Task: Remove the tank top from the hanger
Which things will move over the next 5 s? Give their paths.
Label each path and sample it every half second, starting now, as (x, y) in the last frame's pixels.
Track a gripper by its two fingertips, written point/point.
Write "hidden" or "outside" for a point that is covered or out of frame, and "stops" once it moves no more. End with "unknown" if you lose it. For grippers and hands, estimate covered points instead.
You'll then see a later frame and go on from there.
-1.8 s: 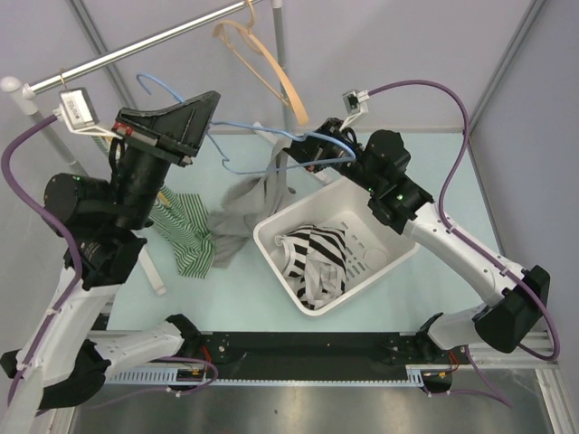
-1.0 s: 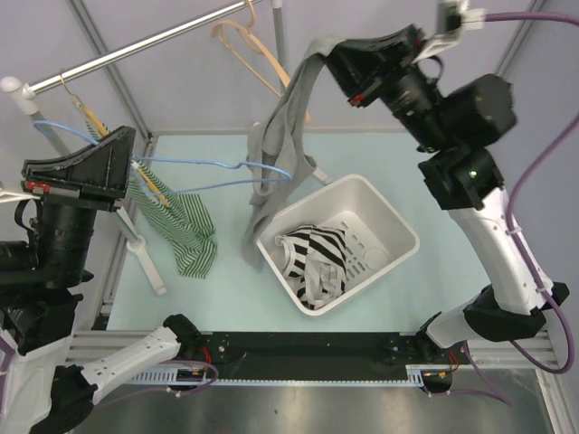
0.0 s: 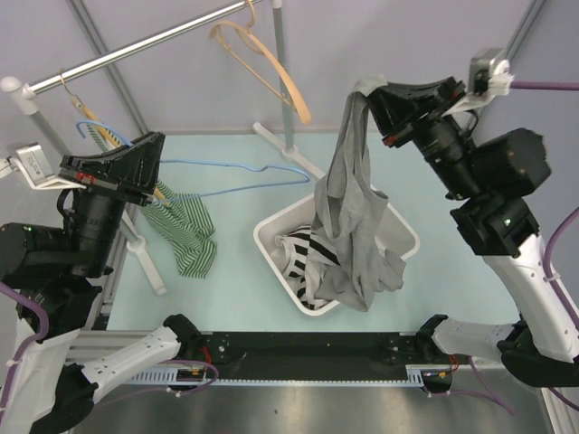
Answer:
grey tank top: (355, 217) (355, 237) (357, 249) stops
blue wire hanger: (195, 168) (215, 171) (245, 181) (260, 191) (263, 197) (268, 193) (277, 169) (253, 100) (239, 69) (234, 75) (233, 77)
robot's left gripper: (159, 130)/(162, 130) (183, 129)/(186, 129) (220, 130)/(224, 131) (249, 149)/(253, 150) (257, 152)/(260, 153) (260, 155)/(264, 156) (201, 156)/(230, 172) (90, 185)/(117, 188) (83, 194)/(111, 194) (81, 195)/(110, 195) (57, 196)/(87, 196)
robot's right gripper: (363, 80)/(363, 80) (385, 157)/(385, 157) (351, 211)/(377, 209) (360, 204)/(389, 194) (321, 235)/(330, 222) (325, 229)/(325, 229) (345, 215)/(345, 215) (293, 148)/(293, 148) (284, 97)/(284, 97) (270, 118)/(270, 118) (251, 131)/(285, 122)

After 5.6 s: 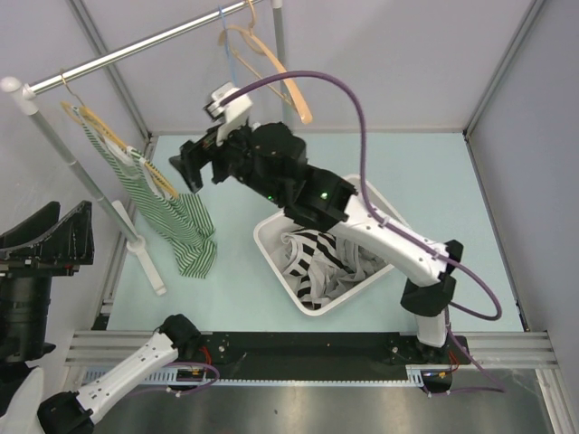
green striped tank top: (167, 210) (167, 210) (167, 209) (167, 207) (170, 201) (178, 184) (197, 190) (226, 204) (224, 216) (222, 223) (209, 225)
yellow hanger with metal hook: (118, 145) (118, 145) (116, 143) (112, 137) (121, 126) (134, 98) (176, 128) (208, 134) (205, 153) (197, 158) (179, 156)
robot's left gripper: (56, 198)/(86, 198) (36, 211)/(63, 211) (38, 212)/(66, 211) (36, 213)/(63, 212) (38, 213)/(64, 212) (40, 212)/(66, 211) (125, 170)/(158, 164) (181, 156)/(199, 141) (204, 146)/(218, 130) (218, 139)/(222, 134) (204, 139)/(210, 135)
robot's right gripper: (170, 160)/(205, 133) (151, 205)/(171, 184) (151, 185)/(160, 177) (152, 177)/(152, 176) (160, 158)/(161, 158) (174, 144)/(174, 144) (220, 170)/(220, 170) (261, 176)/(262, 176) (262, 193)/(263, 193) (259, 205)/(259, 205) (252, 196)/(271, 179)

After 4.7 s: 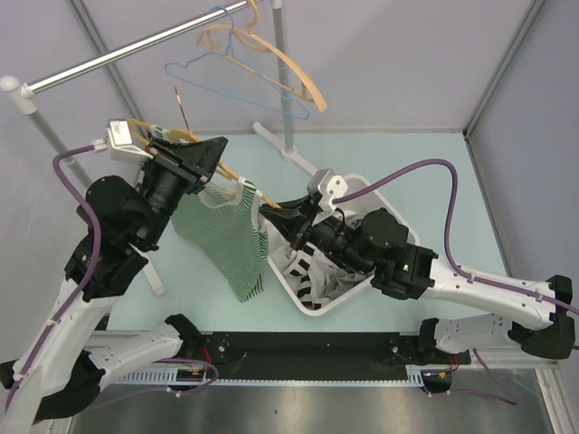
green striped tank top: (220, 224) (202, 225) (187, 226) (185, 227) (189, 231) (198, 236) (214, 244) (205, 240) (191, 231) stops
yellow hanger with metal hook: (197, 156) (167, 156) (142, 156) (140, 159) (152, 162) (167, 169) (197, 176) (176, 167) (149, 163) (147, 163) (140, 165)
robot's left gripper: (219, 141)/(223, 137) (188, 139)/(194, 135) (171, 137)/(177, 133) (164, 136)/(170, 132) (176, 139)/(180, 135) (180, 143)/(185, 139) (216, 151)/(222, 148) (182, 142)/(187, 138) (170, 139)/(174, 135) (171, 139)/(175, 136) (161, 142)/(166, 138)
robot's right gripper: (260, 208)/(260, 208) (251, 187)/(275, 171) (243, 223)/(267, 205) (231, 225)/(251, 208) (227, 233)/(240, 220) (234, 231)/(234, 231) (268, 240)/(268, 240) (257, 239)/(263, 233) (241, 243)/(252, 229) (232, 231)/(236, 227) (265, 238)/(265, 238)

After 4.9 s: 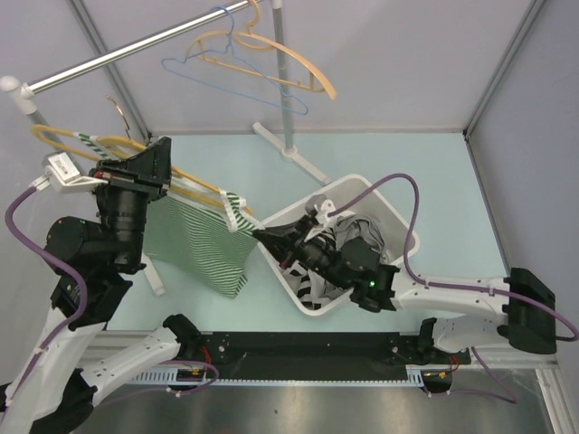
green striped tank top: (192, 231) (201, 236) (205, 230) (207, 230) (219, 237) (220, 237) (229, 230) (278, 170) (342, 242) (313, 227) (326, 249)
yellow hanger with metal hook: (140, 165) (141, 168) (150, 169) (196, 185) (213, 246) (208, 251) (163, 226) (109, 223) (125, 215) (132, 212) (139, 210)
robot's left gripper: (163, 140)/(168, 136) (166, 143)/(171, 139) (166, 146)/(169, 143) (204, 153)/(201, 150) (207, 209)/(202, 205) (216, 214)/(209, 210) (140, 213)/(134, 215) (124, 215)/(123, 215) (145, 207)/(146, 206) (153, 205)/(154, 205) (161, 203)/(162, 203)
robot's right gripper: (254, 232)/(254, 232) (275, 248)/(275, 248) (264, 222)/(264, 222) (227, 216)/(227, 216) (228, 184)/(228, 184) (211, 194)/(211, 194) (227, 172)/(227, 172) (297, 73)/(297, 73) (314, 136)/(314, 136) (336, 137)/(336, 137) (383, 188)/(383, 188)

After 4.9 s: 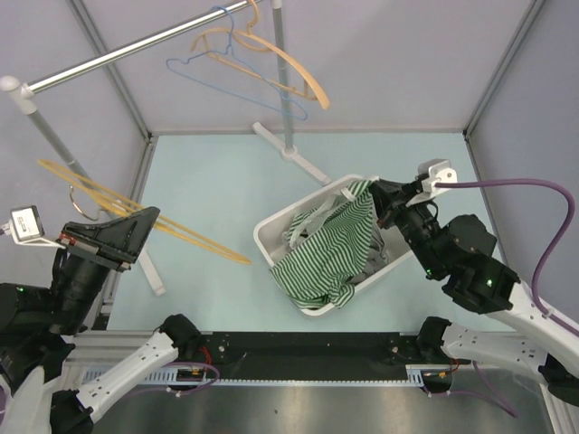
yellow hanger with metal hook: (136, 212) (147, 207) (157, 203) (161, 203) (182, 207) (195, 215) (195, 212) (217, 170) (199, 122) (181, 95) (185, 90)
robot's left gripper: (156, 205)/(158, 204) (174, 199)/(177, 198) (181, 197)/(184, 196) (183, 197)/(187, 196) (202, 196)/(205, 194) (210, 201)/(212, 198) (212, 202)/(214, 198) (197, 211)/(203, 200) (166, 219)/(175, 212) (167, 224)/(178, 218) (169, 225)/(180, 219)
robot's right gripper: (369, 178)/(369, 178) (357, 219)/(357, 219) (339, 251)/(351, 250) (328, 246)/(362, 239) (280, 294)/(301, 260) (259, 262)/(278, 240) (269, 253)/(272, 249) (276, 229)/(276, 229) (256, 170)/(256, 170) (225, 152)/(225, 152) (236, 145)/(236, 145)

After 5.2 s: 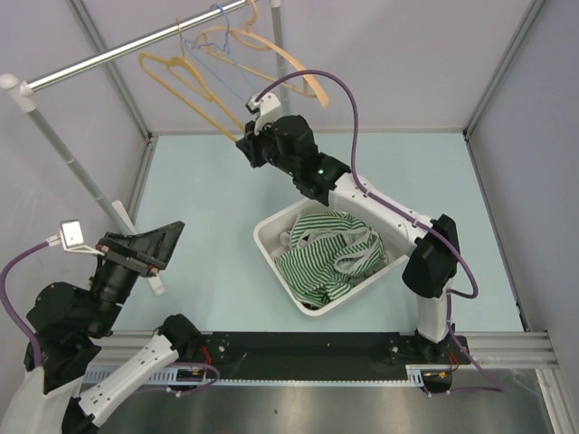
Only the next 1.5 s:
yellow hanger with metal hook: (188, 89) (204, 87) (203, 91) (206, 92)
robot's left gripper: (171, 225)/(182, 220) (185, 228)/(198, 223) (222, 232)/(236, 227) (262, 240)/(277, 239)
robot's right gripper: (239, 143)/(239, 143) (238, 151)/(249, 145) (240, 170)/(272, 153) (322, 219)/(354, 210)

